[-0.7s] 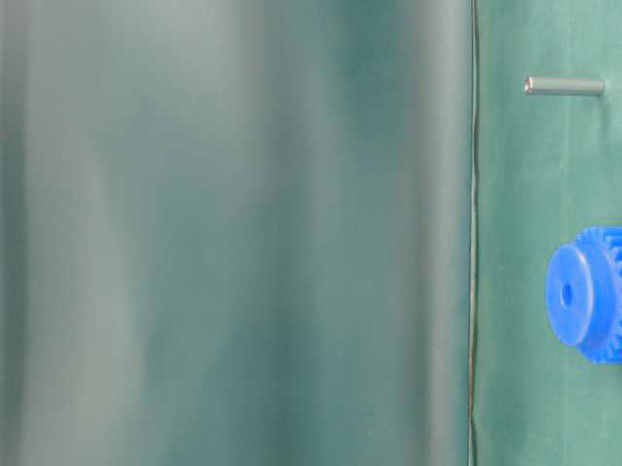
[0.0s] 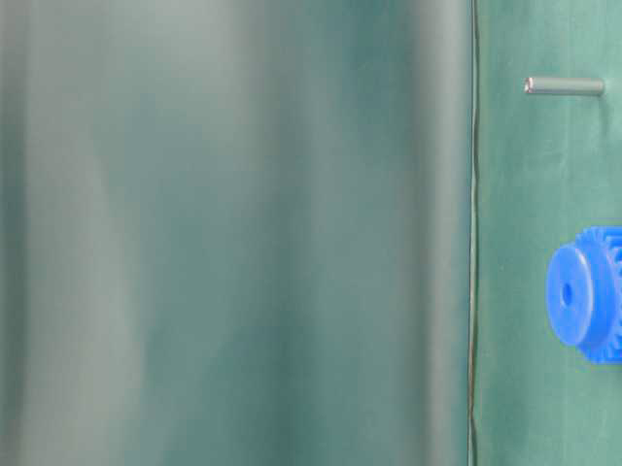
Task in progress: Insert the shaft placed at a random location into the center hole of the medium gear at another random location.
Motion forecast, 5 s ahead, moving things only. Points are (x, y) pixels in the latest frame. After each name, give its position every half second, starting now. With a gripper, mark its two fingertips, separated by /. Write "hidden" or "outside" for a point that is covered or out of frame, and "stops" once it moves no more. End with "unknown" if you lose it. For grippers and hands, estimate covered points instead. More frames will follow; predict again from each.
silver metal shaft: (565, 86) (565, 86) (565, 86) (565, 86) (565, 86) (536, 93) (514, 114) (495, 138) (483, 172) (484, 221) (484, 271)
black robot gripper: outside outside outside (552, 99)/(519, 92) (542, 98)/(529, 95) (509, 103)/(501, 100) (486, 124)/(480, 119) (466, 148)/(462, 143) (454, 183)/(451, 177) (453, 234)/(450, 227) (452, 284)/(448, 277)

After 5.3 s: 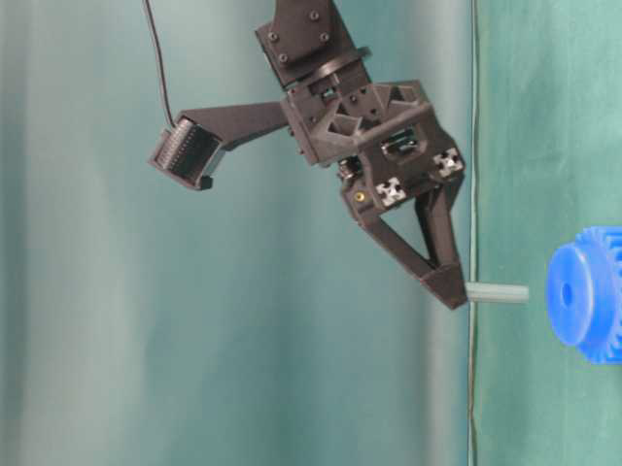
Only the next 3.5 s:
silver metal shaft: (489, 292) (535, 293) (552, 293) hidden hidden hidden hidden (588, 299)
black robot gripper: (456, 307)/(453, 299) (504, 308)/(499, 300) (520, 308)/(515, 300) (542, 311)/(536, 303) (560, 315)/(554, 306) (550, 316)/(544, 306) (492, 315)/(482, 302) (434, 313)/(421, 297)

